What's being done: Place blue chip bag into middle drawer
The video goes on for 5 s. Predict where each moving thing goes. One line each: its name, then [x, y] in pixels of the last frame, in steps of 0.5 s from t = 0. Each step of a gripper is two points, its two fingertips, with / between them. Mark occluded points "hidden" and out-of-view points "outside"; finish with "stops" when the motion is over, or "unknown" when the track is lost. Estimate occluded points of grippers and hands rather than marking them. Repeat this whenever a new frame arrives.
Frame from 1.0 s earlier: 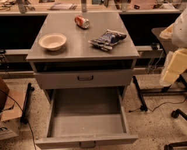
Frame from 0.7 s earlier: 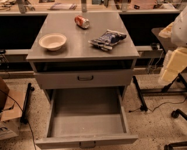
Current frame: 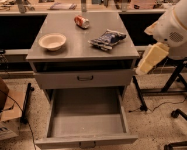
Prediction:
blue chip bag: [108, 40] [108, 40] [108, 40] [108, 40] [108, 40] [107, 39] [105, 37] [104, 36] [103, 35] [98, 35] [94, 34]
robot gripper with yellow fingers: [139, 72]/[145, 31] [123, 64]/[133, 31] [114, 60]/[126, 31] [108, 60]/[121, 33] [103, 59]/[117, 34] [97, 54]/[112, 32] [94, 51]/[108, 31] [93, 49]/[106, 30] [94, 47]/[105, 29] [96, 42]/[101, 32] [94, 38]/[98, 30]

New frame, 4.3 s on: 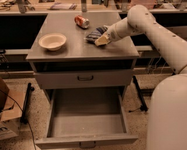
blue chip bag: [99, 35] [95, 34] [92, 33] [93, 37] [108, 58] [109, 85] [101, 109] [99, 110] [97, 112] [98, 114] [99, 116]
robot gripper with yellow fingers: [96, 44]/[102, 33] [95, 39]/[99, 31] [93, 35]/[96, 29] [97, 37]/[99, 31] [112, 57]/[113, 50] [112, 83]/[113, 77] [105, 107]/[106, 101] [103, 109]/[104, 103] [100, 111]/[102, 105] [100, 113]/[102, 108] [100, 114]/[102, 110]

